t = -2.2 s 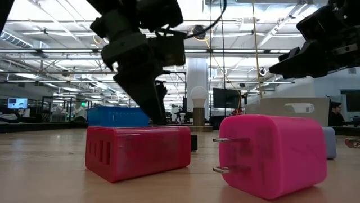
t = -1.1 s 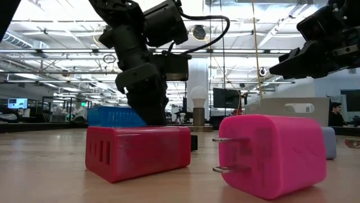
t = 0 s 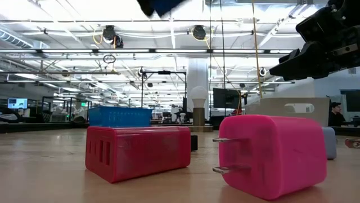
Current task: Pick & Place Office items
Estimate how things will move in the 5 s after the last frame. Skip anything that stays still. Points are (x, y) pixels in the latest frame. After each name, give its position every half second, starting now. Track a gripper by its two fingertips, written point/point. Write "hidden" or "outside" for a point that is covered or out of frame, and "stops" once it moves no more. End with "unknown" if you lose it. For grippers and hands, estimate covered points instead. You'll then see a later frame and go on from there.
flat blue box: (165, 3) (114, 6) (89, 14) (85, 26) (94, 41) (109, 60) (124, 79) hidden hidden hidden hidden
robot's left gripper: outside (108, 0)/outside (90, 17)/(86, 10) (90, 27)/(86, 21) (92, 43)/(88, 38) (97, 30)/(96, 25) (128, 79)/(128, 80) (125, 103)/(124, 105) (123, 117)/(122, 119) (124, 117)/(122, 122) (110, 84)/(109, 83)

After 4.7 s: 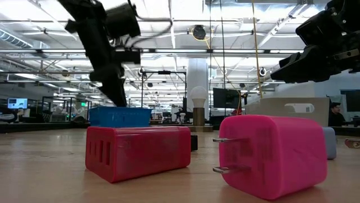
blue plastic basket: (120, 119) (120, 119) (122, 119) (129, 119) stops
robot's left gripper: (127, 105)/(125, 109) (85, 98)/(84, 98) (93, 112)/(93, 112) (98, 110)/(98, 110) (117, 5)/(117, 4) (95, 20)/(95, 20) (80, 31)/(79, 31) (87, 60)/(87, 60) (87, 61)/(87, 61) (89, 78)/(88, 78) (95, 73)/(95, 73)
robot's right gripper: (272, 70)/(272, 70) (272, 70)/(272, 70) (272, 69)/(272, 69) (272, 70)/(272, 70) (272, 70)/(272, 70) (275, 68)/(275, 68) (274, 64)/(274, 64) (268, 68)/(268, 68) (265, 70)/(265, 70) (265, 75)/(265, 75) (265, 77)/(265, 77)

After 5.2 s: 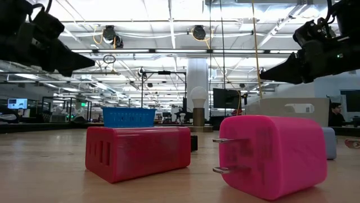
robot's left gripper: (95, 63)/(95, 63) (89, 51)/(89, 51) (87, 58)/(86, 58) stops
robot's right gripper: (265, 77)/(265, 77) (265, 77)/(265, 77) (265, 76)/(265, 76) (265, 77)/(265, 77) (265, 68)/(264, 69) (254, 52)/(252, 54) (264, 36)/(256, 43) (284, 55)/(268, 64) (293, 63)/(261, 81) (299, 125)/(259, 126) (278, 130)/(258, 131)

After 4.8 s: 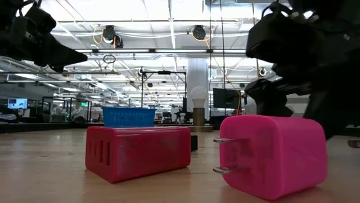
grey charger block: hidden (260, 124) (205, 47) (204, 50) (204, 65) (202, 63) (199, 55) (214, 37) (240, 10) (273, 9) (281, 34)
robot's left gripper: (87, 59)/(86, 58) (87, 59)/(87, 58) (89, 59)/(89, 58) (90, 35)/(90, 35) (87, 21)/(87, 20) (88, 23)/(88, 22) (89, 26)/(89, 25) (88, 52)/(87, 50) (86, 59)/(85, 58) stops
robot's right gripper: (290, 131)/(257, 131) (267, 118)/(249, 121) (210, 50)/(207, 57) (207, 48)/(206, 51) (208, 64)/(207, 65) (206, 62)/(206, 62) (206, 62)/(206, 63) (204, 28)/(203, 35) outside/(233, 6) (274, 5)/(269, 13) (285, 35)/(281, 41)

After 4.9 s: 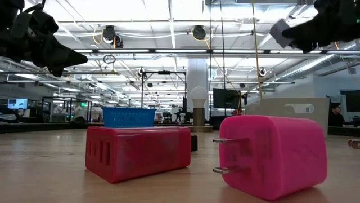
grey charger block: (282, 33) (276, 38) hidden hidden hidden hidden hidden hidden hidden hidden hidden
robot's right gripper: (284, 29)/(280, 35) (277, 36)/(276, 42) (271, 84)/(273, 83) (274, 106)/(276, 106) (273, 113)/(276, 111) (258, 45)/(257, 52) (274, 46)/(273, 48) (276, 58)/(275, 59) stops

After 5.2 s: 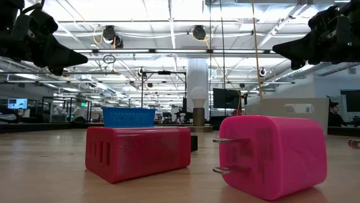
robot's right gripper: (275, 58)/(275, 58) (275, 58)/(275, 58) (275, 59)/(275, 59) (288, 29)/(288, 29) (280, 44)/(279, 44) (334, 34)/(292, 51) outside/(332, 78) outside/(328, 107) outside/(339, 125) outside/(332, 124) outside/(314, 66)

